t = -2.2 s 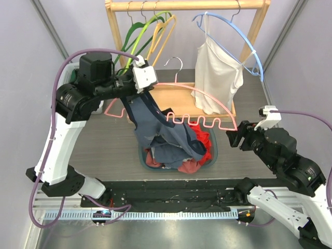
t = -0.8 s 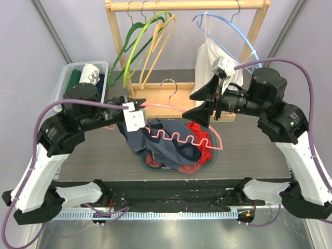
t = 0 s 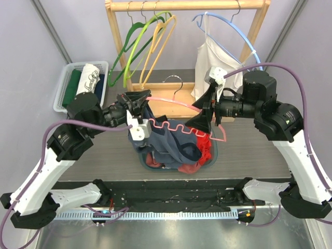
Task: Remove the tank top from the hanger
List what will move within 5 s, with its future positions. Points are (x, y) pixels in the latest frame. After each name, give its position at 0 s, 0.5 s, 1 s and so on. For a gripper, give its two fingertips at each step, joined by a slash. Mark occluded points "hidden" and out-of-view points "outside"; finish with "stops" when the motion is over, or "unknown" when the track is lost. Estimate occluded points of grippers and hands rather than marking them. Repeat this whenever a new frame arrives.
pink wavy hanger: (167, 114) (167, 116) (187, 107) (208, 105) (212, 101) (207, 103) (208, 105) (211, 106) (213, 107) (214, 109) (213, 110)
navy tank top: (165, 140) (166, 140) (167, 136) (171, 126) (174, 123) (173, 127) (172, 128) stops
robot's left gripper: (151, 93)/(151, 95) (151, 93)/(152, 95) (160, 60)/(170, 87) (143, 75)/(160, 101) (164, 90)/(178, 110) (156, 84)/(174, 100) (163, 86)/(177, 97) (173, 89)/(179, 93) (176, 88)/(176, 88) (166, 86)/(173, 91) (171, 89)/(178, 94)
robot's right gripper: (186, 123)/(192, 106) (190, 120)/(191, 116) (213, 110)/(215, 108) (228, 112)/(231, 110) (233, 108)/(235, 106) (225, 110)/(227, 107) (224, 110)/(227, 107) (226, 113)/(228, 111) (229, 115)/(231, 112) (230, 117)/(232, 114) (229, 118)/(231, 115)

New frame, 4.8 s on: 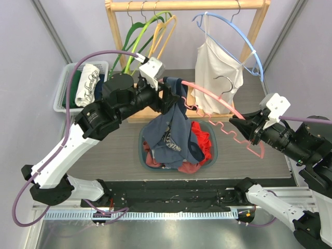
pink wavy hanger: (213, 109) (213, 110) (229, 120) (252, 126) (242, 117) (246, 106) (244, 105) (237, 107) (229, 108) stops
navy tank top: (173, 131) (173, 131) (171, 113) (172, 118) (174, 131) (179, 143) (182, 149) (182, 148) (176, 149) (171, 149) (170, 149)
teal basket of clothes: (178, 147) (178, 147) (178, 147) (178, 147) (178, 147) (178, 147) (178, 147) (177, 147) (173, 148) (170, 149) (170, 149)
robot's left gripper: (166, 86)/(179, 96) (174, 90)/(174, 90) (161, 59)/(161, 59) (171, 59)/(172, 59) (188, 87)/(188, 88) (188, 127)/(188, 127) (183, 142)/(183, 142) (181, 144)/(181, 144) (171, 134)/(179, 146) (168, 118)/(179, 132) (162, 145)/(173, 153)
robot's right gripper: (230, 117)/(232, 115) (230, 118)/(232, 116) (238, 124)/(241, 122) (270, 142)/(273, 140) (256, 129)/(259, 128) (259, 118)/(262, 117) (257, 116)/(260, 115) (249, 116)/(252, 115) (239, 116)/(242, 115) stops

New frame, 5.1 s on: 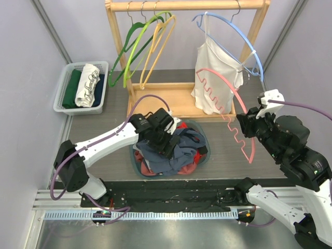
pink wavy hanger: (229, 107) (230, 106) (229, 106) (229, 106) (217, 85) (198, 59) (191, 48) (187, 46) (188, 46) (196, 40) (188, 40)
navy tank top: (170, 149) (170, 148) (174, 147) (174, 146) (174, 144) stops
dark green hanger: (133, 47) (133, 47) (133, 47) (133, 47) (133, 47) (133, 47) (133, 47) (136, 47) (138, 47) stops
lime green hanger: (144, 44) (144, 44) (144, 44) (144, 44) (144, 44) (144, 44) (145, 45) (148, 47) (153, 46) stops
orange hanger: (157, 48) (157, 48) (157, 48) (157, 48) (157, 48) (157, 48) (159, 48) (162, 49) (164, 49) stops
robot's left gripper: (159, 150)/(170, 157) (160, 150)/(170, 155) (162, 144)/(170, 152) (162, 134)/(172, 148) (156, 121)/(168, 138) (139, 105)/(151, 127) (131, 103)/(143, 126) (127, 105)/(140, 127) (125, 105)/(139, 126) (124, 104)/(138, 126) (123, 104)/(137, 125)
robot's right gripper: (238, 114)/(241, 114) (240, 114)/(242, 113) (239, 113)/(241, 113) (238, 113)/(241, 112) (227, 91)/(230, 90) (203, 58)/(205, 57) (195, 49)/(197, 47) (196, 52)/(198, 51) (197, 47)/(200, 46) (203, 42)/(206, 41) (194, 43)/(197, 42)

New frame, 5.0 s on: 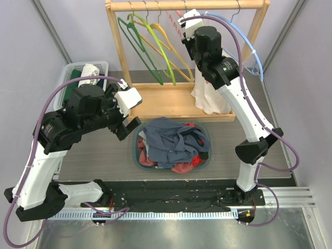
pink wavy hanger: (188, 40) (181, 40) (176, 40) (179, 42) (180, 41) (180, 42) (178, 43) stops
robot's right gripper: (194, 43)/(196, 42) (187, 42)/(189, 41) (182, 44)/(184, 42) (197, 40)/(214, 33) (246, 33)/(270, 34) (251, 42)/(269, 46) (242, 38)/(257, 40) (211, 36)/(233, 33) (213, 53)/(233, 49) (224, 52)/(236, 50) (228, 56)/(236, 54)

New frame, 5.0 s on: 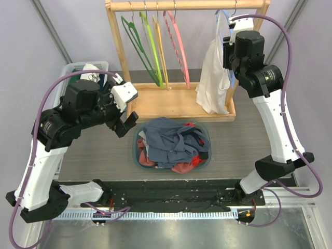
light blue hanger: (228, 44) (227, 44) (237, 45) (234, 44) (234, 42) (240, 55) (249, 79) (276, 55) (234, 50) (198, 47) (179, 70)
white tank top: (214, 78) (213, 77) (221, 78) (221, 75) (218, 72) (220, 80) (226, 98) (238, 88) (207, 100) (183, 95) (176, 107)
robot's left gripper: (121, 103)/(136, 123) (120, 103)/(135, 123) (119, 103)/(134, 123) (118, 103)/(133, 123) (117, 103)/(133, 122) (117, 103)/(132, 123) (116, 105)/(131, 125) (115, 106)/(131, 125) (113, 108)/(128, 127) (107, 111)/(124, 130) (102, 102)/(121, 121)
robot's right gripper: (228, 55)/(236, 54) (231, 57)/(234, 57) (242, 53)/(245, 52) (240, 49)/(244, 48) (241, 45)/(245, 45) (244, 62)/(248, 61) (263, 97)/(267, 96) (301, 89)/(306, 87) (261, 74)/(264, 71) (236, 53)/(239, 49) (213, 81)/(215, 78)

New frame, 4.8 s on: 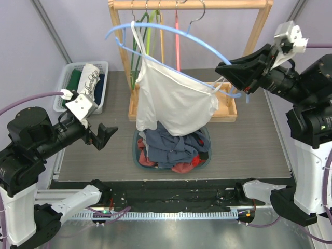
light blue hanger: (179, 53) (180, 93) (181, 109) (179, 115) (174, 113) (170, 114) (167, 112) (164, 109) (163, 108) stops
white tank top: (174, 98) (179, 121) (178, 132) (178, 135) (176, 135) (174, 134) (171, 136) (169, 135) (168, 134) stops
robot's left gripper: (101, 106)/(120, 126) (109, 91)/(128, 112) (137, 87)/(145, 115) (153, 98)/(153, 123) (155, 102)/(155, 123) (157, 106)/(157, 111) (157, 104)/(157, 107) (153, 101)/(153, 104) (152, 100)/(153, 103) stops
robot's right gripper: (218, 67)/(220, 64) (213, 99)/(214, 96) (213, 118)/(214, 114) (211, 118)/(212, 115) (207, 113)/(208, 110) (204, 113)/(205, 109) (201, 110)/(203, 103) (212, 99)/(224, 85) (205, 114)/(210, 108) (201, 106)/(205, 102) (197, 102)/(198, 101)

